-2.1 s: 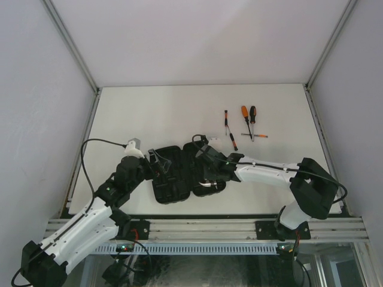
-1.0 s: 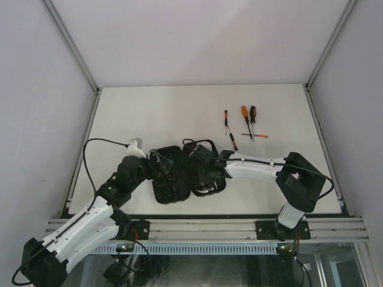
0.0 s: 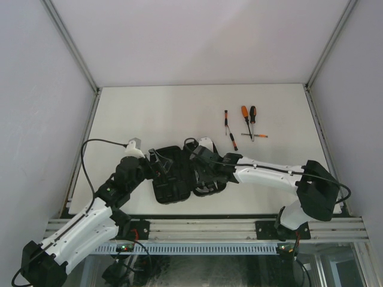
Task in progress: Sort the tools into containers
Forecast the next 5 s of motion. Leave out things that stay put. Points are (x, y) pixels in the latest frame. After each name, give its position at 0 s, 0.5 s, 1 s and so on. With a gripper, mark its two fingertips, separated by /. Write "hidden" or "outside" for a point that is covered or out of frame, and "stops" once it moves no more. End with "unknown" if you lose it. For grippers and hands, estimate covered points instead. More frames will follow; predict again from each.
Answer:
robot's left gripper: (157, 164)/(171, 160) (157, 165)/(171, 161) (158, 165)/(171, 161) (163, 168)/(177, 164) (172, 161)/(185, 158) (168, 167)/(180, 164) stops
robot's right gripper: (198, 177)/(205, 175) (196, 172)/(206, 169) (199, 166)/(210, 164) (213, 168)/(222, 167) (205, 176)/(211, 174) (199, 172)/(204, 171) (201, 171)/(202, 171) (202, 172)/(203, 172) (200, 176)/(202, 175) (200, 182)/(202, 181) (200, 189)/(202, 188)

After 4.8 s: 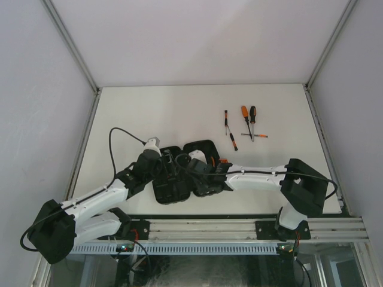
robot's left gripper: (167, 169)/(179, 166) (167, 169)/(179, 166) (169, 163)/(182, 161) (176, 159)/(189, 157) (180, 158)/(192, 156) (190, 152)/(200, 150) (193, 157)/(199, 155) (198, 157)/(199, 156) stops
robot's right gripper: (200, 188)/(201, 188) (197, 183)/(200, 181) (205, 180)/(209, 179) (206, 187)/(209, 186) (206, 187)/(208, 186) (207, 186)/(208, 186) (206, 185)/(207, 185) (206, 185)/(207, 184) (210, 185)/(210, 185) (211, 181)/(213, 180) (208, 186)/(209, 185)

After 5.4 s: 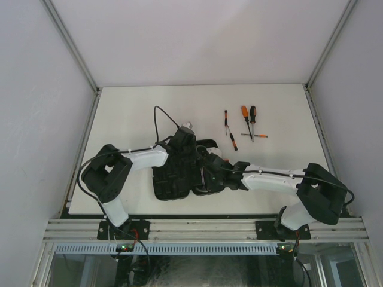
black tool case: (189, 169) (187, 169) (187, 168) (186, 168) (184, 175) (183, 180) stops
small claw hammer: (202, 173) (202, 173) (201, 173) (201, 173) (198, 177) stops
robot's left gripper: (199, 157)/(201, 157) (200, 157)/(201, 157) (200, 157)/(202, 157) (199, 158)/(200, 157) (192, 161)/(194, 161) (188, 160)/(189, 160) (187, 157)/(188, 157) (188, 159)/(189, 158) stops

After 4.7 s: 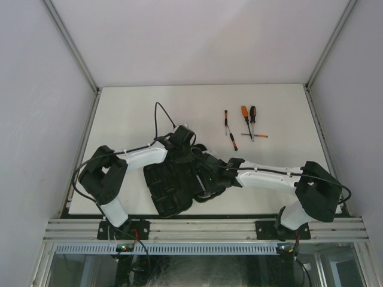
black tool case: (184, 180) (184, 179) (185, 179) (185, 179) (185, 179) (185, 179) (185, 179) (188, 174) (191, 171) (193, 168) (193, 167)
orange-handled pliers: hidden hidden hidden (208, 175) (208, 175) (208, 175) (208, 175) (211, 174) (214, 172) (215, 170) (216, 169)
small claw hammer: (199, 180) (199, 180) (199, 180) (199, 180) (199, 180) (199, 180) (199, 180) (202, 177) (204, 174) (206, 172) (206, 171)
robot's left gripper: (189, 160)/(190, 160) (190, 159)/(191, 159) (190, 160)/(191, 159) (192, 153)/(196, 152) (171, 144)/(177, 144) (148, 171)/(156, 168) (149, 172)/(157, 170) (150, 172)/(157, 170) (151, 172)/(159, 170) (150, 170)/(158, 168) (147, 164)/(156, 162)
robot's right gripper: (207, 191)/(208, 191) (205, 192)/(206, 192) (204, 192)/(205, 192) (206, 175)/(209, 174) (216, 166)/(223, 164) (216, 170)/(221, 169) (216, 172)/(220, 171) (218, 171)/(221, 171) (225, 170)/(228, 170) (225, 160)/(230, 159) (249, 131)/(255, 132)

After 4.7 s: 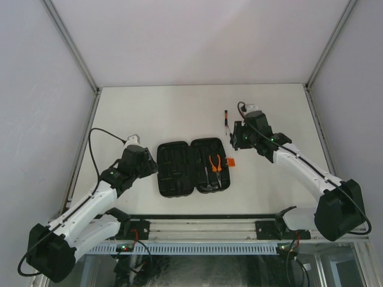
large black-handled screwdriver: hidden hidden hidden (253, 121) (253, 121) (253, 121) (252, 122) (245, 122) (235, 122) (225, 125) (224, 134)
robot's left gripper: (149, 167)/(156, 165) (148, 158)/(157, 156) (141, 156)/(151, 155) (140, 156)/(150, 154) (140, 156)/(150, 154) (140, 156)/(150, 154) (140, 156)/(150, 155) (139, 156)/(149, 154) (135, 154)/(145, 152) (135, 150)/(146, 148) (159, 152)/(170, 154)
robot's right gripper: (233, 141)/(238, 141) (257, 124)/(264, 126) (255, 114)/(262, 116) (252, 110)/(259, 112) (253, 115)/(258, 117) (253, 116)/(257, 117) (253, 119)/(255, 120) (263, 110)/(265, 111) (255, 100)/(257, 101) (223, 121)/(226, 121) (223, 129)/(225, 130)

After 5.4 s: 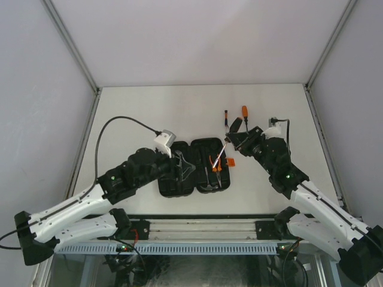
black tool case: (193, 167) (193, 167) (193, 167) (193, 167) (193, 167) (193, 167) (193, 167) (193, 167) (201, 170) (210, 175) (213, 176)
orange-handled pliers: (216, 169) (216, 169) (216, 169) (216, 169) (216, 169) (216, 169) (216, 169) (216, 169) (224, 173) (233, 180) (237, 183)
small claw hammer: (206, 171) (206, 171) (206, 171) (206, 171) (206, 171) (206, 171) (206, 171) (206, 171) (214, 174) (223, 181) (226, 183)
large black-handled screwdriver: (229, 140) (222, 145) (219, 145) (220, 146) (221, 146) (228, 148) (233, 155) (228, 160) (228, 161) (227, 164) (224, 167)
small black-and-orange precision screwdriver: (232, 139) hidden (232, 139) hidden hidden (232, 139) (232, 139) (232, 139) (232, 139) (235, 138) (240, 136)
robot's left gripper: (184, 161)/(195, 166) (196, 166)/(206, 173) (199, 167)/(209, 173) (207, 173)/(210, 176) (207, 173)/(209, 174) (195, 163)/(204, 168) (155, 165)/(165, 162) (153, 177)/(162, 175) (164, 181)/(164, 181) (176, 186)/(179, 186) (179, 186)/(179, 186)
robot's right gripper: (228, 135)/(229, 136) (221, 139)/(222, 140) (217, 142)/(218, 143) (214, 143)/(216, 144) (214, 143)/(216, 144) (227, 144)/(229, 144) (233, 151)/(235, 151) (227, 156)/(229, 157) (226, 157)/(228, 157) (227, 160)/(229, 160) (220, 163)/(223, 163)

